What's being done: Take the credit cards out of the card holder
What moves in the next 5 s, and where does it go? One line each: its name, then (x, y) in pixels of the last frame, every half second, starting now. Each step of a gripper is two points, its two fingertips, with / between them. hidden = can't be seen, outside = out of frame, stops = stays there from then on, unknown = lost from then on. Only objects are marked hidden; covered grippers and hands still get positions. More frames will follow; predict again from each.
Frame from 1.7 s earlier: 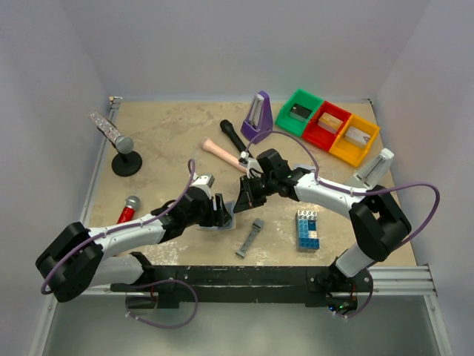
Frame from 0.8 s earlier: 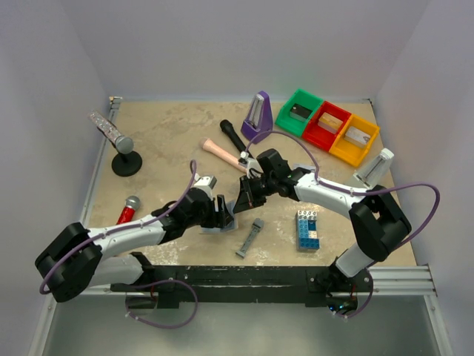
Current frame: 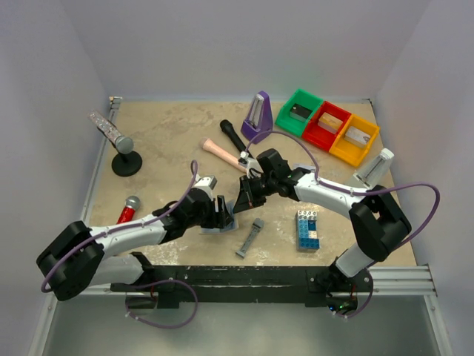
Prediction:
robot's left gripper: (218, 218)/(233, 218) (214, 218)/(229, 218) (201, 216)/(218, 215) (197, 213)/(212, 212) (205, 211)/(209, 210) (209, 214)/(209, 214) (207, 216)/(207, 216) (204, 216)/(205, 216) (204, 218)/(204, 218) stops
robot's right gripper: (234, 211)/(234, 211) (233, 212)/(233, 212) (233, 212)/(233, 212) (236, 214)/(244, 212) (228, 204)/(233, 202) (215, 213)/(223, 213) (213, 220)/(220, 220) stops

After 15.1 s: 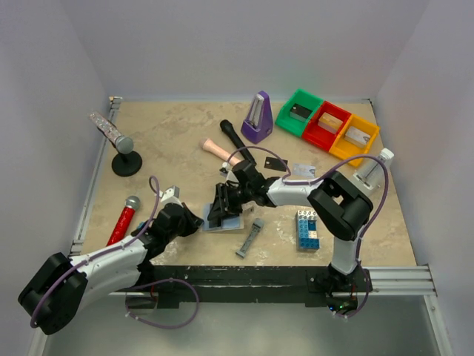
black credit card: (215, 216) (218, 216) (222, 215) (225, 213) (234, 208) (239, 226) (242, 236) (243, 238) (243, 236) (245, 216) (259, 190)
robot's left gripper: (202, 221)/(202, 221) (202, 221)/(202, 221) (202, 220)/(202, 220) (200, 222)/(200, 222) (193, 222)/(200, 219) (206, 200)/(216, 202) (223, 213)/(227, 223) (229, 223)/(230, 230) (231, 232)/(231, 232) (232, 211)/(232, 211) (250, 187)/(250, 187)
robot's right gripper: (208, 219)/(214, 220) (213, 220)/(218, 221) (218, 218)/(221, 219) (224, 217)/(224, 217) (235, 209)/(235, 209) (242, 219)/(242, 219) (246, 241)/(246, 241) (245, 242)/(245, 242) (245, 243)/(245, 243) (262, 210)/(271, 204) (284, 211)/(295, 205)

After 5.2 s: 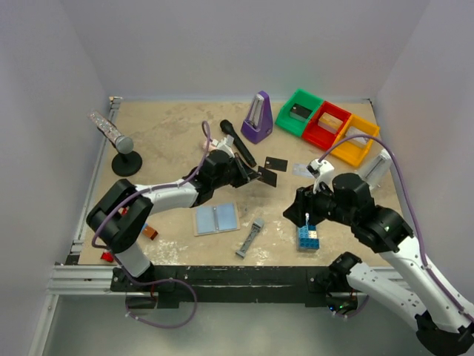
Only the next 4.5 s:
black credit card: (267, 177) (270, 180) (273, 180) (274, 181) (274, 182) (274, 183) hidden hidden hidden hidden
robot's left gripper: (260, 175)/(260, 175) (264, 179)/(264, 179) (266, 179)/(266, 179) (266, 179)/(268, 178) (263, 183)/(268, 180) (253, 175)/(259, 172) (189, 211)/(204, 203) (181, 222)/(197, 214) (181, 225)/(197, 217) (182, 226)/(197, 218)
robot's right gripper: (284, 212)/(296, 207) (283, 211)/(295, 205) (282, 212)/(294, 207) (282, 213)/(293, 207) (281, 213)/(292, 208) (275, 215)/(287, 210) (251, 224)/(265, 217) (235, 210)/(250, 204) (239, 211)/(249, 208) (241, 214)/(241, 214)

